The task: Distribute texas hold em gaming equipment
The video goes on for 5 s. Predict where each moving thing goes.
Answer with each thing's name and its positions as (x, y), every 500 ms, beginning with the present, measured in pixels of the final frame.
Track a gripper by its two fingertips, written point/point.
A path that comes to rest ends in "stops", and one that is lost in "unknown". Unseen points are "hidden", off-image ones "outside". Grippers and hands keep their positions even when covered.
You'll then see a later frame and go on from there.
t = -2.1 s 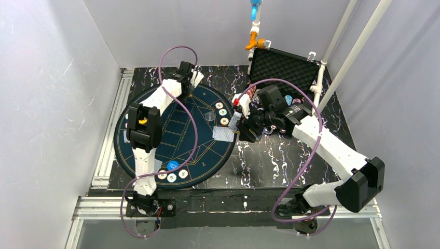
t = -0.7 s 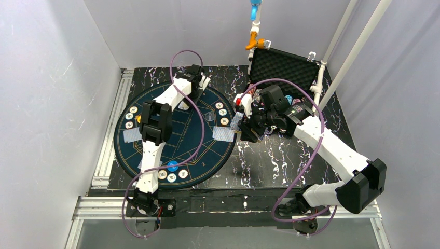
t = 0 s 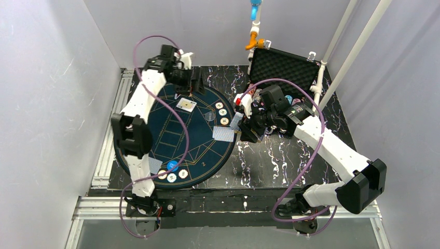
playing card with red pips: (236, 121) (236, 121) (235, 122) (233, 122) (231, 120) (220, 111) (178, 103) (169, 103) (171, 112) (176, 113) (177, 113)
left gripper: (203, 94)/(191, 94) (229, 112)/(220, 119) (232, 117)/(226, 124) (233, 121)/(230, 126) (229, 120)/(228, 122) (217, 111)/(215, 113) (177, 101)/(175, 101) (170, 102)/(168, 101) (177, 111)/(175, 110) (183, 114)/(179, 111) (195, 114)/(185, 109)

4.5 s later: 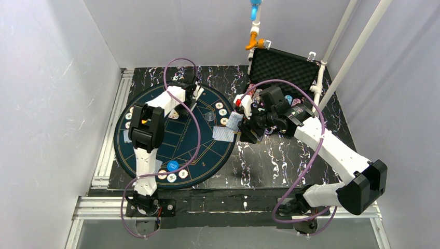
playing card with red pips: (234, 121) (234, 121) (234, 121) (233, 122) (231, 122) (216, 117) (197, 110) (162, 115) (162, 118) (167, 122) (170, 127)
left gripper: (184, 114)/(179, 111) (195, 114)/(186, 109) (216, 106)/(208, 109) (234, 119)/(227, 123) (231, 123)/(228, 125) (214, 117)/(213, 119) (196, 110)/(195, 112) (162, 111)/(160, 111) (166, 116)/(163, 115) (172, 121)/(169, 120) (179, 126)/(174, 124)

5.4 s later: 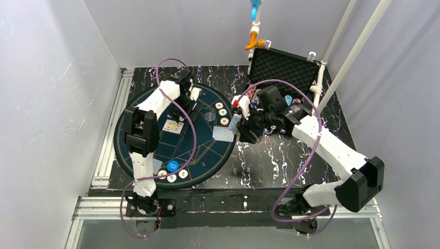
blue-backed playing card: (234, 123) (234, 123) (233, 123) (232, 124) (231, 123) (221, 123) (208, 122) (190, 131) (175, 139) (169, 138) (168, 138)
left gripper: (190, 123)/(179, 121) (213, 121)/(204, 124) (233, 120)/(227, 127) (233, 125)/(229, 128) (231, 122)/(230, 124) (221, 121)/(220, 123) (206, 120)/(205, 122) (188, 128)/(187, 130) (174, 135)/(172, 136) (168, 135)/(165, 135) (170, 132)/(163, 129)

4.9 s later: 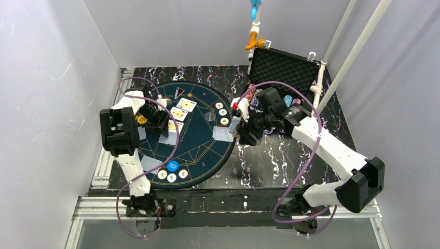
blue-backed playing card: (234, 125) (234, 125) (233, 123) (232, 122) (229, 119) (225, 118) (216, 117) (197, 129) (178, 141) (163, 151) (162, 152)
left gripper: (168, 136)/(162, 133) (178, 116)/(167, 116) (224, 120)/(217, 126) (233, 125)/(229, 130) (229, 122)/(227, 125) (224, 119)/(223, 121) (214, 119)/(213, 121) (195, 130)/(194, 132) (177, 142)/(175, 143) (162, 151)/(160, 152) (158, 149)/(148, 150)

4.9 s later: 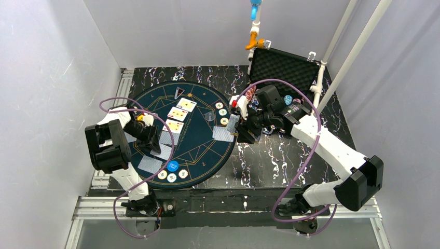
deck of playing cards: (234, 125) (233, 124) (231, 123) (230, 124) (230, 124) (230, 124) (231, 123) (231, 121) (231, 119) (230, 119) (227, 117)
left gripper: (161, 152)/(151, 153) (147, 138)/(137, 138) (188, 129)/(178, 128) (216, 127)/(207, 135) (222, 124)/(212, 135) (228, 128)/(217, 140) (229, 124)/(219, 136) (227, 119)/(221, 129) (229, 117)/(224, 125) (233, 118)/(227, 124) (231, 117)/(226, 122)
right gripper: (235, 127)/(238, 141) (235, 127)/(237, 141) (234, 126)/(235, 140) (233, 127)/(234, 141) (233, 127)/(234, 141) (233, 127)/(234, 142) (233, 126)/(233, 140) (233, 125)/(232, 137) (232, 124)/(230, 136) (230, 124)/(229, 135) (229, 122)/(227, 134)

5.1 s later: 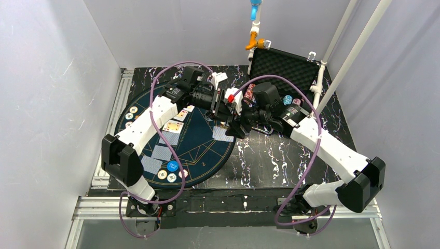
deck of playing cards: (226, 117) (217, 124) (207, 131) (205, 134) (201, 135) stops
dark triangular poker marker: hidden hidden hidden hidden hidden hidden (179, 92) (179, 92) (179, 92) (178, 91) (158, 101)
left gripper: (231, 117)/(226, 121) (219, 123)/(214, 126) (208, 128)/(202, 131) (205, 131)/(199, 133) (201, 130)/(191, 131) (196, 120)/(185, 120) (184, 101)/(174, 99) (182, 95)/(174, 93) (181, 93)/(176, 93) (179, 92)/(175, 92) (159, 100)/(155, 99)
right gripper: (228, 122)/(226, 134) (231, 123)/(231, 134) (233, 124)/(236, 133) stops

